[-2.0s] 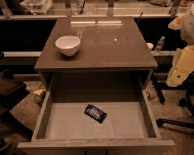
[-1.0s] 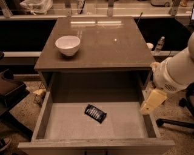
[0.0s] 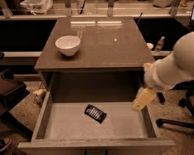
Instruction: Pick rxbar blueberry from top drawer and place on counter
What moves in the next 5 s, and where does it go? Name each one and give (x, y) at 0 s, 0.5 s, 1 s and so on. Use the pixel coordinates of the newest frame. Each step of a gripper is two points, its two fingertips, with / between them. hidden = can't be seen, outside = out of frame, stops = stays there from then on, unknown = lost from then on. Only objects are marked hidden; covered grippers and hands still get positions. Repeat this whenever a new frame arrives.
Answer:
robot gripper with tan fingers: (135, 109)/(145, 65) (118, 115)/(129, 77) (104, 123)/(117, 89) (101, 124)/(113, 91) (97, 126)/(108, 94) (94, 129)/(105, 98) (91, 130)/(102, 100) (88, 127)/(98, 103) (88, 121)/(96, 108) (89, 119)/(96, 108) (91, 116)/(96, 109)

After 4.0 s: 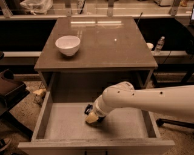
dark blue rxbar snack bar: (95, 113) (96, 113) (97, 113) (99, 108) (101, 96) (106, 85) (108, 76) (109, 67) (111, 54) (113, 47) (115, 39)
robot gripper with tan fingers: (88, 121)/(96, 108) (89, 119)/(96, 108) (91, 116)/(96, 109) (92, 111)/(96, 105) (94, 99)/(97, 93) (100, 87)/(103, 81) (102, 77)/(105, 71) (102, 69)/(105, 62) (104, 55)/(107, 49) (106, 47)/(109, 42) (108, 39)/(111, 35)

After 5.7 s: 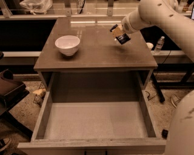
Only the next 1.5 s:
dark blue rxbar snack bar: (120, 34) (118, 35) (118, 35) (114, 41)
robot gripper with tan fingers: (113, 34)/(116, 29) (111, 34)/(114, 30) (111, 35)/(114, 30) (106, 38)/(118, 25)

